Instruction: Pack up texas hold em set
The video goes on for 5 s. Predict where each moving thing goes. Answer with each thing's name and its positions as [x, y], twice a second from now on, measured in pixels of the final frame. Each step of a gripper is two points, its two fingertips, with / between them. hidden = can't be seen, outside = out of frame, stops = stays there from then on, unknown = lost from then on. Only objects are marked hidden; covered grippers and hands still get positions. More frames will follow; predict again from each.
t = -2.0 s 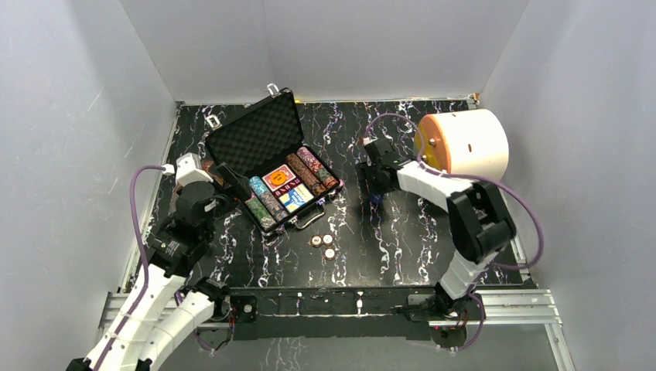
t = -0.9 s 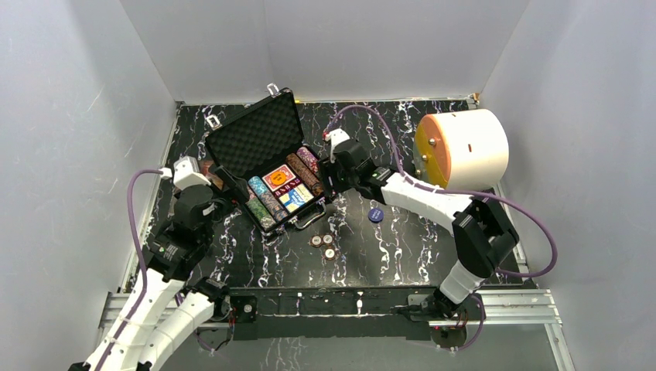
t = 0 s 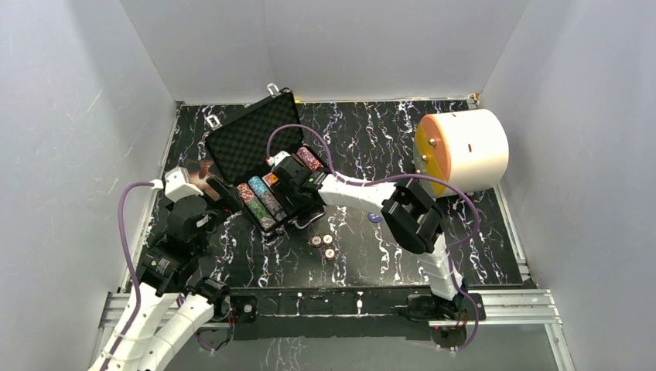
robot's left gripper: [211, 202]/[235, 189] [211, 202]/[237, 189] [226, 199]/[252, 189] [236, 199]/[262, 192] [236, 205]/[263, 199] [233, 209]/[260, 202] [233, 211]/[259, 202] [231, 217]/[257, 207] stops
robot's right gripper: [290, 205]/[306, 193] [287, 206]/[306, 191] [329, 185]/[353, 177] [363, 208]/[387, 207] [366, 212]/[388, 212] [368, 210]/[386, 211] [369, 215]/[387, 215] [371, 215]/[386, 214] [352, 200]/[367, 198] [298, 196]/[312, 192] [288, 200]/[301, 195]

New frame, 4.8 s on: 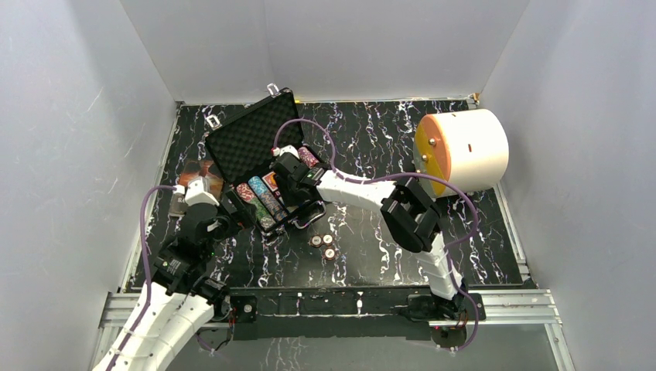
robot's right gripper: [287, 200]/[301, 194] [285, 195]/[303, 188] [304, 199]/[321, 192] [287, 192]/[304, 184] [282, 190]/[299, 179] [285, 192]/[301, 182] [288, 193]/[302, 185] [286, 191]/[301, 182] [298, 195]/[315, 186] [318, 233]/[335, 222] [312, 247]/[325, 231]

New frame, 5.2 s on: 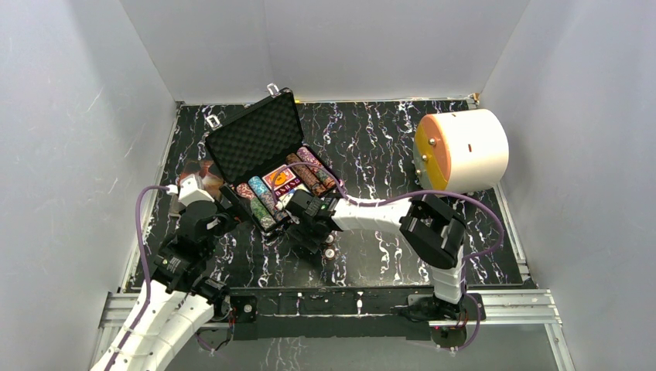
robot's left gripper: [222, 213]/[248, 200] [222, 213]/[248, 200] [224, 213]/[249, 200] [246, 212]/[271, 203] [286, 194]/[300, 191] [309, 186]/[319, 184] [317, 183]/[320, 182] [320, 180]/[320, 180] [320, 179]/[320, 179] [320, 189]/[320, 189] [318, 188]/[318, 188]
robot's right gripper: [312, 248]/[324, 230] [312, 249]/[320, 232] [313, 238]/[318, 226] [328, 196]/[339, 193] [319, 177]/[329, 182] [319, 170]/[328, 179] [319, 173]/[327, 182] [317, 168]/[332, 184] [349, 182]/[367, 193] [350, 196]/[369, 204] [349, 198]/[367, 205]

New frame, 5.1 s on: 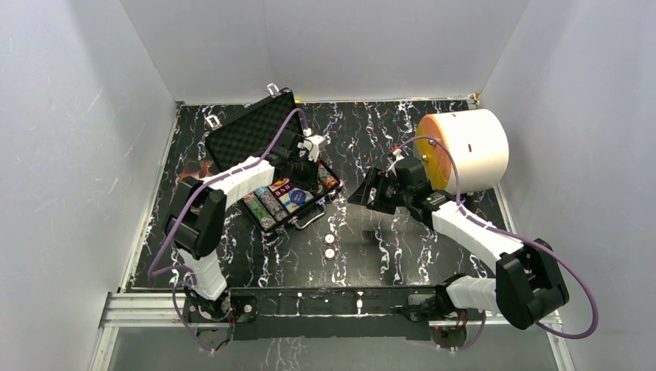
robot's left gripper: [317, 188]/[317, 188] [318, 186]/[318, 186] [317, 184]/[319, 185] [299, 169]/[312, 175] [253, 176]/[280, 177] [244, 178]/[272, 177] [244, 179]/[272, 177] [246, 182]/[274, 180] [265, 204]/[291, 200] [269, 211]/[293, 204] [265, 210]/[289, 202]
robot's right gripper: [349, 198]/[367, 205] [349, 199]/[367, 205] [347, 200]/[365, 206] [335, 205]/[355, 204] [326, 234]/[347, 224] [322, 242]/[341, 232] [323, 243]/[338, 234] [325, 240]/[337, 234] [331, 220]/[344, 217] [325, 229]/[344, 223] [323, 232]/[339, 226]

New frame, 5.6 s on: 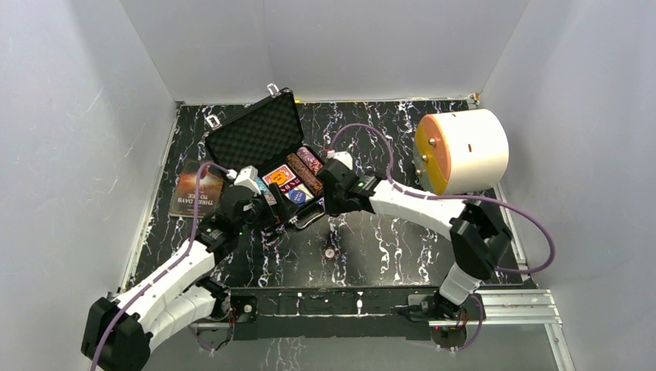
robot's left gripper: [275, 212]/[298, 206] [297, 199]/[311, 197] [308, 197]/[316, 196] [312, 195]/[312, 195] [309, 189]/[309, 189] [321, 186]/[321, 186] [325, 188]/[325, 188] [318, 190]/[319, 190] [318, 187]/[321, 189] [295, 166]/[309, 173] [251, 175]/[274, 178]
robot's right gripper: [329, 208]/[341, 206] [320, 188]/[332, 191] [309, 188]/[319, 193] [307, 187]/[322, 195] [321, 181]/[339, 183] [338, 198]/[358, 198] [341, 202]/[361, 202] [339, 205]/[359, 205] [338, 206]/[358, 206] [332, 222]/[354, 217] [322, 259]/[342, 246]

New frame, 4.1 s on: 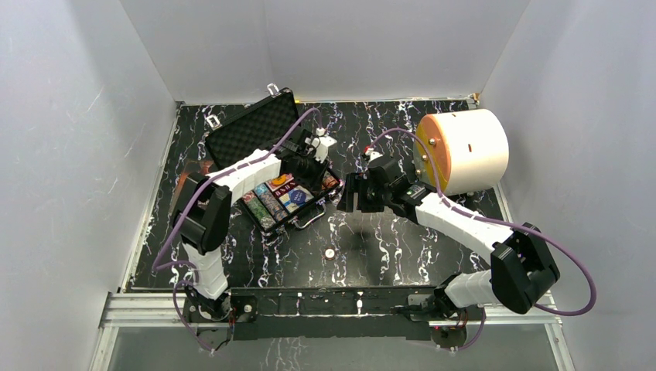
robot's left gripper: [318, 186]/[321, 189] [291, 164]/[307, 171] [250, 176]/[274, 179] [249, 186]/[271, 186] [251, 187]/[274, 187] [253, 189]/[276, 188] [254, 189]/[276, 188] [271, 211]/[295, 210] [308, 210]/[322, 210] [326, 204]/[333, 203] [331, 200]/[332, 199]
robot's right gripper: [338, 206]/[358, 206] [331, 225]/[352, 219] [322, 260]/[341, 247] [324, 253]/[339, 243] [323, 253]/[337, 245] [324, 254]/[338, 246] [326, 253]/[337, 245] [333, 225]/[347, 221] [331, 194]/[344, 196] [326, 191]/[338, 196] [326, 192]/[336, 197]

